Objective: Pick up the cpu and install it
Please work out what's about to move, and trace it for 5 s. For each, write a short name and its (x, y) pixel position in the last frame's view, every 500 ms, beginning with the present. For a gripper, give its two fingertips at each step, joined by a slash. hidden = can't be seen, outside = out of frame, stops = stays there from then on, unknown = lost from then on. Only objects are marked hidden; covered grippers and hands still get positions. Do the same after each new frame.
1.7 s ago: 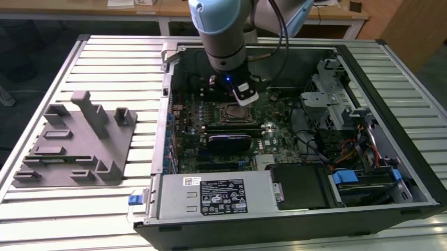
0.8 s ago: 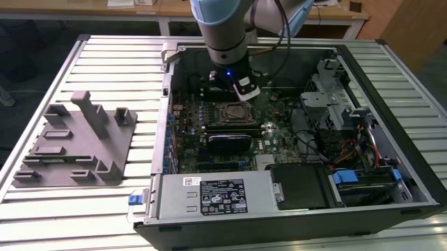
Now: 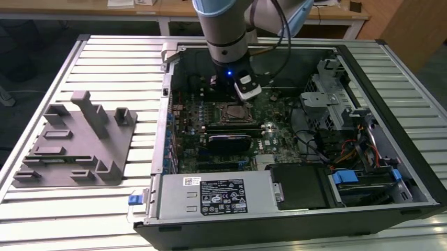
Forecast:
gripper: (240, 102)/(240, 102) (242, 107)/(241, 107) (243, 109)/(243, 109) (242, 109)/(242, 109) (238, 111)/(238, 111) (237, 111)/(236, 111) (237, 111)/(236, 111) (237, 111)/(236, 111) (237, 109)/(237, 109) (237, 106)/(237, 106) (238, 104)/(237, 104)

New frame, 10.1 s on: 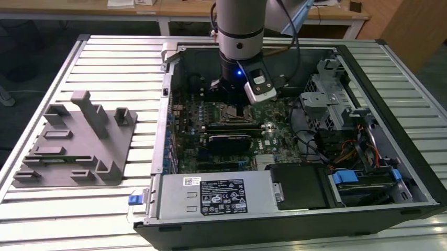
gripper: (239, 113)/(239, 113) (239, 114)/(239, 114) (237, 115)/(237, 115) (237, 116)/(237, 116) (236, 118)/(235, 118) (233, 118)/(233, 118) (231, 119)/(231, 119) (231, 119)/(231, 119) (229, 120)/(229, 120) (227, 121)/(227, 121) (225, 122)/(225, 122)

